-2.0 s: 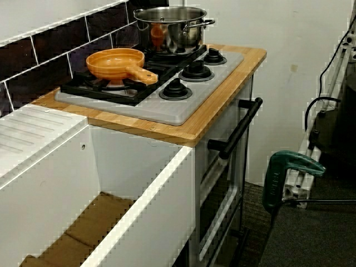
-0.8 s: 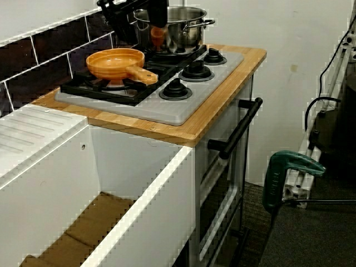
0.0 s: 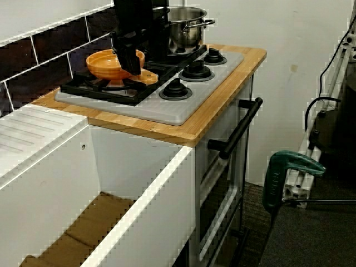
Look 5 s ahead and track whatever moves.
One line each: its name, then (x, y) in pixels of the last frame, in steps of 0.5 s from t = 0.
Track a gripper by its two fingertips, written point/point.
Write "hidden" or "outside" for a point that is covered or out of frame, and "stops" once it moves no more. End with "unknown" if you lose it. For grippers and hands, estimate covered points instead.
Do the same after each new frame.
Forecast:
orange frying pan: (120, 66) (120, 66) (120, 66) (120, 66) (120, 66) (122, 65) (128, 51) (139, 14) hidden hidden hidden
black robot gripper: (137, 75)/(159, 60) (134, 85)/(158, 69) (133, 92)/(159, 74) (135, 92)/(160, 76) (137, 93)/(162, 77) (142, 93)/(162, 78) (150, 76)/(166, 64) (161, 37)/(178, 28) outside outside outside

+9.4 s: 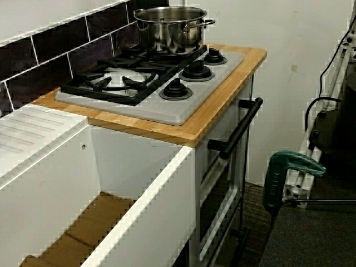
orange frying pan: hidden hidden hidden hidden hidden hidden (126, 8) (127, 24) (126, 42) (130, 56) (133, 64)
black robot gripper: outside outside outside outside outside outside (147, 33)/(167, 23) (145, 47)/(164, 38) (142, 61)/(161, 51) (145, 71)/(165, 58) (144, 72)/(165, 56)

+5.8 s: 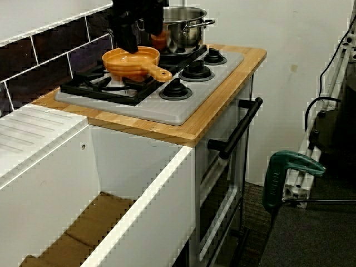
orange frying pan: (135, 63) (135, 63) (135, 63) (135, 63) (139, 64) (143, 64) (148, 64) stops
black robot gripper: (133, 53)/(156, 35) (114, 57)/(135, 38) (118, 66)/(137, 50) (122, 75)/(138, 61) (124, 74)/(141, 59) (125, 70)/(144, 54) (127, 66)/(146, 49) (126, 62)/(148, 46) (123, 64)/(148, 49) (119, 75)/(144, 60) (123, 78)/(140, 65)

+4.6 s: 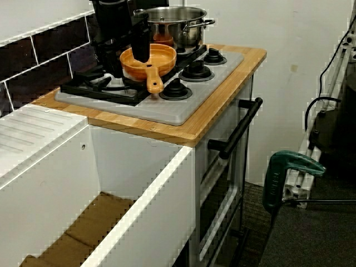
orange frying pan: (149, 64) (149, 64) (148, 58) (147, 44) (145, 29) (144, 19) (143, 12) (142, 5) (140, 1) (137, 1) (133, 1)
black robot gripper: (118, 77)/(144, 62) (124, 78)/(140, 66) (127, 73)/(136, 63) (125, 59)/(134, 50) (122, 46)/(131, 36) outside outside outside outside outside (116, 6)/(122, 0)

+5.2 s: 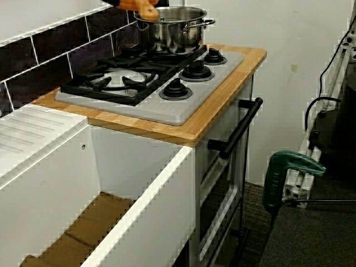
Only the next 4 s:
orange frying pan: (132, 1) (125, 22) (121, 38) (124, 48) (126, 59) (128, 67) stops
black robot gripper: (116, 6)/(122, 0) (108, 31)/(115, 22) (103, 48)/(112, 36) (104, 56)/(117, 41) (105, 63)/(121, 45) (107, 65)/(129, 47) (119, 50)/(146, 37) (129, 51)/(159, 40) (137, 61)/(169, 52)

